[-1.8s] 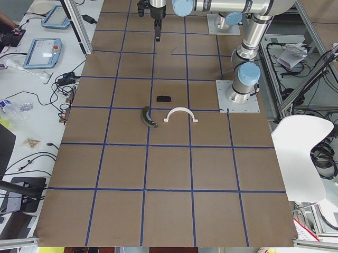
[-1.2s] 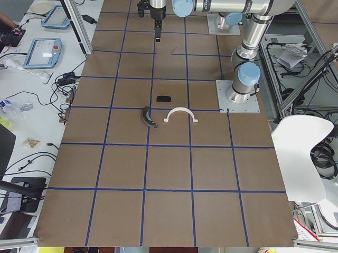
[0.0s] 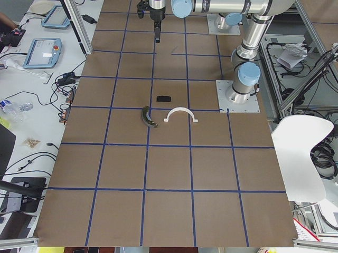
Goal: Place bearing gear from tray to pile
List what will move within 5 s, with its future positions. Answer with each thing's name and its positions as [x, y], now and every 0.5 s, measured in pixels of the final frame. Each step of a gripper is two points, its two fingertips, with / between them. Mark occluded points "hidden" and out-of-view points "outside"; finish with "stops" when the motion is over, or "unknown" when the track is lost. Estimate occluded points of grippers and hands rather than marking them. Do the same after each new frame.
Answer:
robot's right gripper: [157, 1]/outside [157, 1]/outside [157, 1]/outside [157, 1]/outside [157, 1]/outside [157, 0]/outside outside outside outside outside outside

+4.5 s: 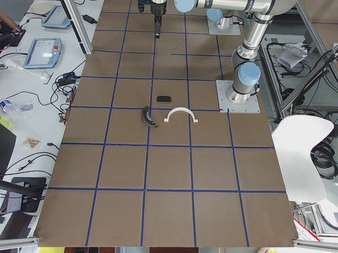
robot's right gripper: outside outside outside outside outside outside outside outside outside outside [151, 2]/[151, 1]

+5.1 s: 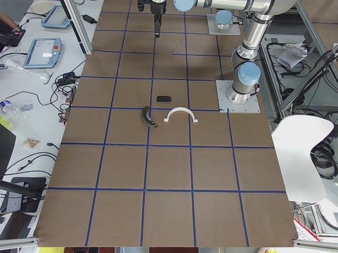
small black bearing gear: hidden hidden [161, 45] [164, 58] stops
robot's left gripper: [157, 38]/[158, 27] [157, 38]/[158, 27] [157, 38]/[158, 27] [157, 38]/[158, 27] [158, 39]/[158, 28] [157, 40]/[157, 29] [160, 40]/[159, 30] [166, 53]/[165, 44] [168, 60]/[167, 51] [166, 61]/[166, 53] [166, 62]/[165, 54]
robot's right gripper: [151, 5]/[151, 4] [158, 29]/[158, 27] [163, 49]/[164, 47] [165, 55]/[165, 51] [157, 43]/[156, 35] [154, 16]/[151, 8] outside outside outside outside outside

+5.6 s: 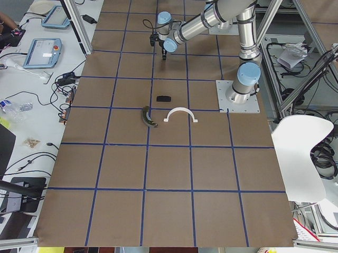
small black bearing gear: [164, 59] [161, 66] [157, 73] [154, 87] [152, 102] [153, 103] stops
robot's left gripper: [165, 59]/[165, 57] [162, 58]/[162, 55] [160, 67]/[160, 65] [156, 90]/[158, 87] [154, 104]/[155, 101] [154, 105]/[156, 102] [151, 106]/[157, 97] [154, 99]/[158, 88] [158, 82]/[161, 71] [161, 51]/[164, 41] [163, 40]/[163, 30]

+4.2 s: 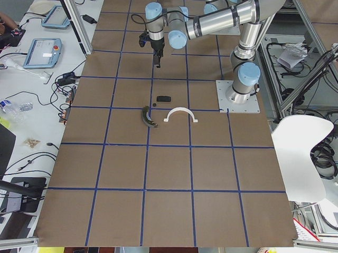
robot's left gripper: [159, 66]/[162, 56] [163, 43]/[164, 33] [161, 39]/[161, 28] [158, 36]/[158, 25] stops
robot's right gripper: outside outside outside outside outside outside outside outside outside [171, 0]/outside [164, 17]/[162, 15]

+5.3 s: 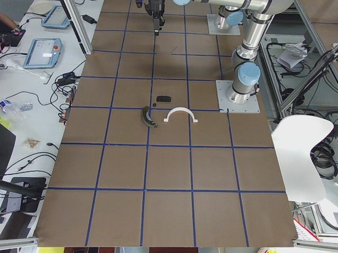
small black bearing gear: [161, 28] [164, 40] [168, 52] [169, 59] stops
robot's left gripper: [157, 36]/[157, 26] [157, 37]/[157, 26] [156, 37]/[156, 27] [156, 38]/[157, 27] [159, 38]/[159, 28] [160, 46]/[162, 36] [164, 59]/[164, 50] [167, 61]/[167, 52] [169, 63]/[170, 54] [169, 65]/[169, 56] [168, 64]/[168, 58]
robot's right gripper: [161, 27]/[159, 26] [165, 46]/[164, 44] [171, 58]/[170, 56] [166, 56]/[165, 51] [154, 41]/[152, 34] [154, 20]/[152, 13] outside outside outside outside outside

